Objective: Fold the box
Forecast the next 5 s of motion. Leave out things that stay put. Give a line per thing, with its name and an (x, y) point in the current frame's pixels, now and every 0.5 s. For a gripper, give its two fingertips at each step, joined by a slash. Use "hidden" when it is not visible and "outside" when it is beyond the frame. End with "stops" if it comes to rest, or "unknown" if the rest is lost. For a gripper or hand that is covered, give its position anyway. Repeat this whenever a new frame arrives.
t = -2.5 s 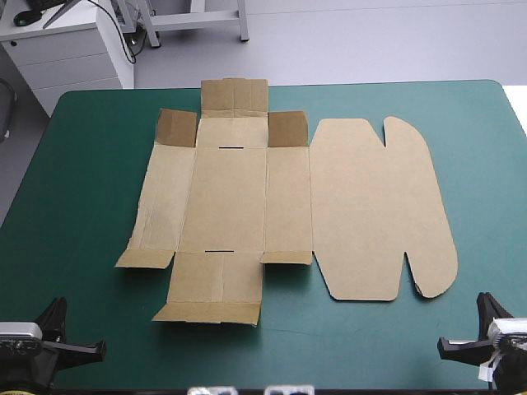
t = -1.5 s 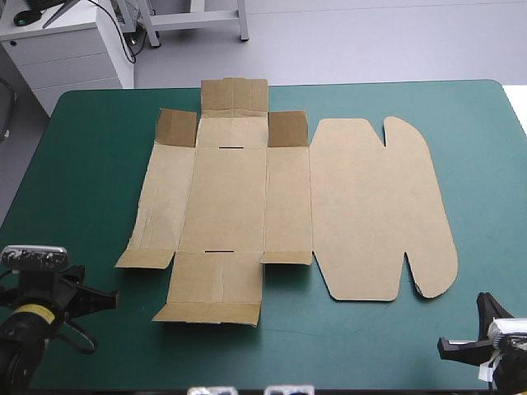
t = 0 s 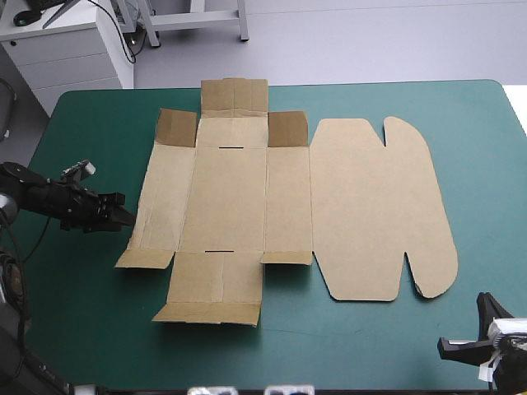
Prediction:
brown cardboard box: (286, 206) (286, 206) (286, 206) (286, 207) (283, 212) (271, 224) (257, 229) (274, 231) (289, 242) (287, 249) (284, 256)
left gripper: (136, 218)/(133, 225) (150, 219)/(143, 229) (165, 213)/(155, 224) (166, 216)/(163, 219) (164, 214)/(160, 218) (178, 188)/(173, 189) (188, 146)/(183, 144) (226, 134)/(224, 133) (247, 149)/(247, 153) (242, 157)/(242, 161) (237, 165)/(237, 169)

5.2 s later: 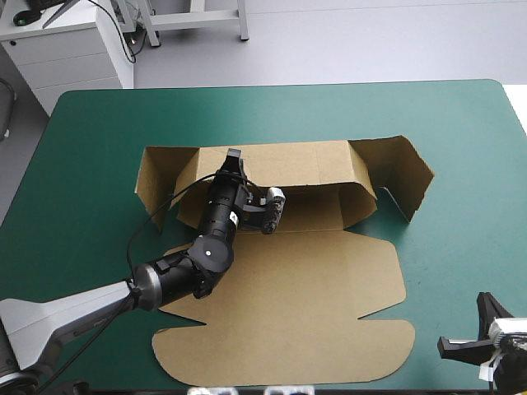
brown cardboard box: (283, 259) (284, 259) (284, 259) (284, 259) (284, 260) (282, 264) (267, 266) (258, 264) (252, 262) stops
right gripper: (482, 293)/(488, 293) (476, 246)/(483, 245) (448, 173)/(453, 170) (406, 117)/(409, 113) (386, 132)/(387, 127) (386, 153)/(387, 148) (389, 184)/(390, 179) (386, 216)/(386, 211) (381, 244)/(381, 238) (360, 245)/(360, 239) (343, 259)/(344, 252)

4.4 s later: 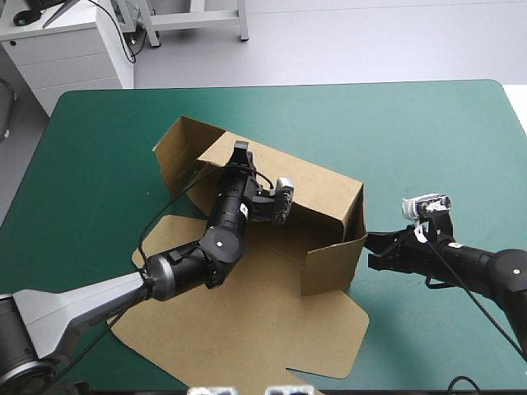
brown cardboard box: (249, 262) (248, 262) (248, 262) (249, 262) (248, 262) (249, 263) (250, 264) (254, 265) (276, 271) (291, 267) (295, 264)
left gripper: (243, 160)/(243, 165) (243, 160)/(243, 165) (243, 160)/(243, 165) (242, 160)/(242, 164) (241, 159)/(241, 163) (241, 159)/(241, 163) (241, 159)/(241, 163) (245, 159)/(245, 165) (266, 158)/(263, 179) (272, 161)/(268, 189) (244, 170)/(238, 196)
right gripper: (362, 243)/(363, 236) (345, 258)/(345, 251) (338, 259)/(339, 253) (329, 257)/(331, 251) (316, 249)/(318, 243) (317, 239)/(322, 233) (329, 226)/(338, 220) (340, 214)/(352, 207) (344, 199)/(353, 194) (351, 184)/(359, 180) (356, 179)/(364, 175)

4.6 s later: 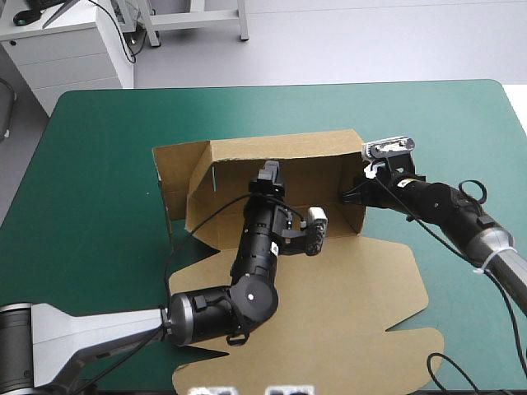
brown cardboard box: (294, 265) (295, 263) (296, 261) (297, 261) (297, 265) (297, 269) (296, 273) (299, 276) (311, 271) (319, 263) (319, 262)
left gripper: (273, 162)/(268, 191) (233, 173)/(226, 197) (193, 185)/(183, 204) (156, 191)/(145, 206) (131, 180)/(124, 191) (106, 168)/(102, 176) (93, 160)/(92, 166) (95, 158)/(94, 164) (100, 161)/(99, 167) (107, 166)/(106, 172) (106, 166)/(106, 172)
right gripper: (353, 180)/(361, 176) (358, 179)/(365, 175) (362, 177)/(370, 174) (367, 178)/(374, 175) (371, 187)/(378, 185) (375, 197)/(383, 195) (376, 207)/(384, 206) (368, 209)/(378, 208) (355, 186)/(367, 183) (348, 179)/(368, 175) (358, 210)/(378, 207)

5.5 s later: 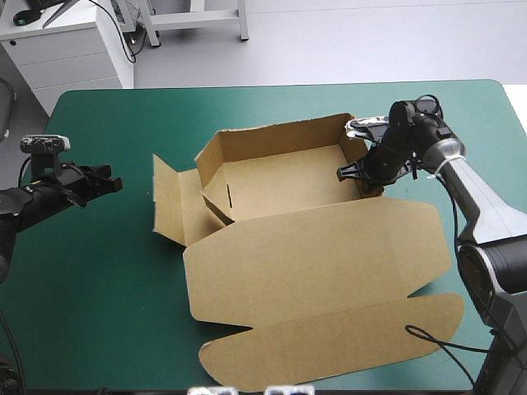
brown cardboard box: (308, 246) (301, 220) (294, 194) (286, 205) (295, 211) (306, 214) (308, 214) (312, 215) stops
left gripper: (110, 168)/(109, 174) (133, 174)/(133, 179) (157, 180)/(157, 185) (166, 171)/(166, 175) (183, 157)/(183, 162) (199, 145)/(199, 150) (203, 141)/(203, 146) (208, 143)/(208, 149) (218, 149)/(216, 155) (228, 155)/(225, 161) (235, 160)/(230, 166)
right gripper: (365, 191)/(373, 188) (375, 168)/(383, 165) (385, 144)/(393, 142) (369, 150)/(377, 148) (365, 153)/(374, 151) (365, 154)/(374, 151) (366, 154)/(375, 152) (367, 155)/(376, 152) (361, 152)/(370, 149) (355, 148)/(364, 145) (350, 145)/(359, 142)

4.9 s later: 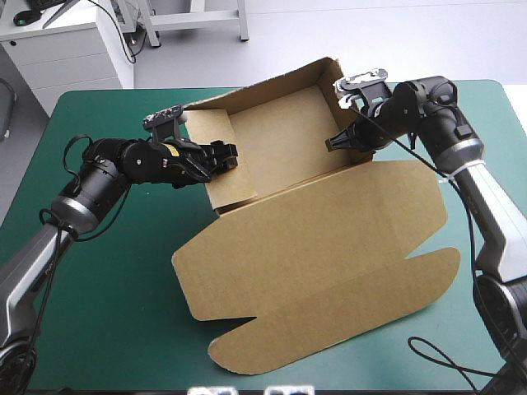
brown cardboard box: (314, 216) (312, 212) (309, 208) (306, 204) (301, 199) (299, 204) (302, 224) (303, 236) stops
left gripper: (236, 160)/(232, 166) (229, 159)/(221, 167) (222, 159)/(210, 167) (218, 155)/(203, 162) (219, 145)/(206, 149) (222, 145)/(210, 148) (227, 161)/(216, 163) (232, 171)/(218, 172) (236, 171)/(215, 172) (241, 172)/(212, 172) (245, 169)/(207, 169)
right gripper: (351, 146)/(360, 142) (349, 143)/(358, 140) (347, 140)/(356, 137) (348, 139)/(357, 136) (353, 140)/(362, 137) (355, 147)/(364, 145) (352, 164)/(362, 162) (348, 174)/(361, 172) (344, 176)/(363, 174) (341, 177)/(364, 175) (337, 178)/(367, 175)

